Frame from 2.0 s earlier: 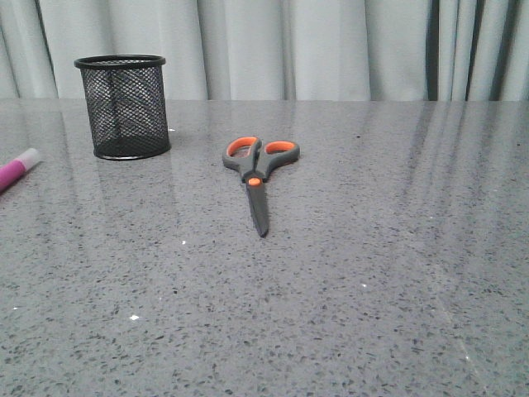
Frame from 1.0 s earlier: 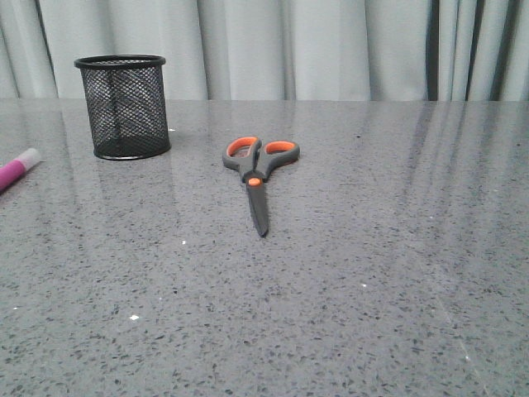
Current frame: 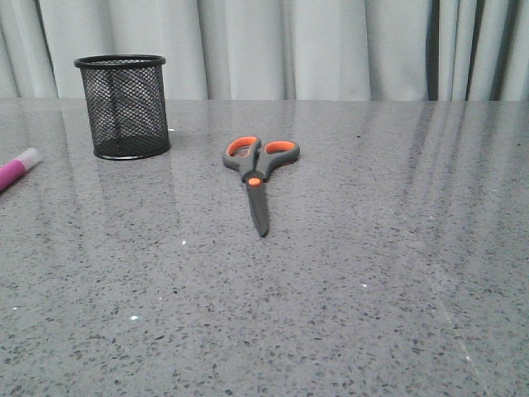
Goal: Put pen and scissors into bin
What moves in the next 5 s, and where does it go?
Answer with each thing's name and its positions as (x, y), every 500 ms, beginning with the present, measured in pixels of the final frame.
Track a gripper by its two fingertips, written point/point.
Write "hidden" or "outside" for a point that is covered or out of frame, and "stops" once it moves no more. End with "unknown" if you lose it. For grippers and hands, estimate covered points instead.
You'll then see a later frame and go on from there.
robot's left gripper: outside outside outside outside outside outside outside/(25, 173) outside/(33, 202) outside/(35, 197) outside/(34, 197) (2, 206)/(37, 203)

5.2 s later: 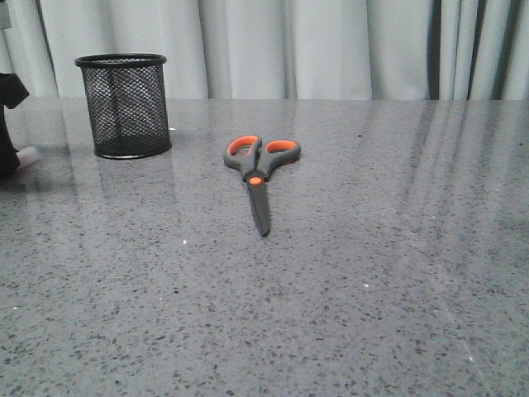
pink pen with white cap: (3, 167) (3, 120) (2, 49) (60, 0) (105, 11) (122, 30) (128, 55) (130, 92) stops
robot's left gripper: (13, 205)/(27, 204) outside/(8, 199) outside/(4, 14) outside (139, 11)/(147, 11) (147, 41)/(155, 41) (154, 55)/(162, 55) (143, 41)/(169, 42) outside outside outside
robot's right gripper: outside outside outside outside outside outside outside outside outside outside (410, 7)/(458, 36)

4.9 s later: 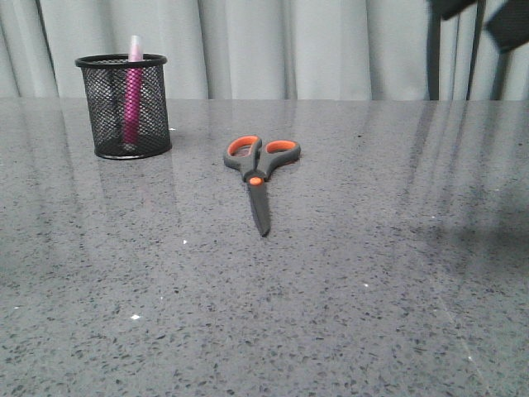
grey and orange scissors: (259, 174) (259, 174) (259, 174) (259, 174) (259, 174) (259, 174) (259, 174) (259, 173) (261, 172) (255, 142) (209, 17)
robot's right gripper: outside/(506, 29) (315, 56)/(363, 76) (273, 99)/(326, 102) (230, 144)/(280, 142) (241, 169)/(288, 164) (231, 170)/(279, 166) (234, 169)/(281, 164) (231, 172)/(279, 167) (240, 175)/(267, 171) (244, 159)/(267, 156) outside

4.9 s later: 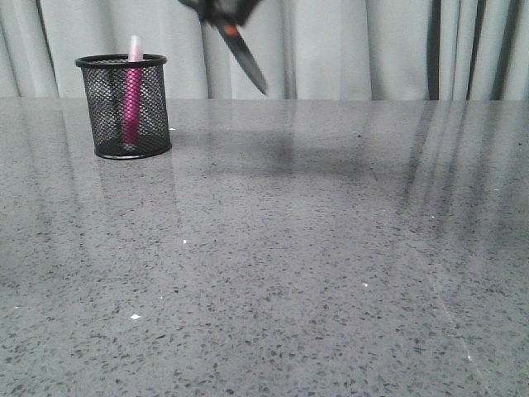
pink pen with white cap: (133, 93) (133, 93) (133, 93) (133, 93) (133, 93) (133, 93) (133, 93) (134, 94) (136, 95) (122, 94) (119, 94)
grey and orange scissors: (225, 23) (156, 2) (122, 1) (123, 4) (127, 18) (133, 36) (136, 45) (138, 53) (139, 61) (128, 64) (126, 65)
robot's right gripper: (212, 18)/(237, 20) outside outside outside outside (115, 15)/(135, 17) (118, 26)/(138, 27) (123, 39)/(143, 40) (121, 41)/(141, 41) (110, 38)/(148, 38) outside

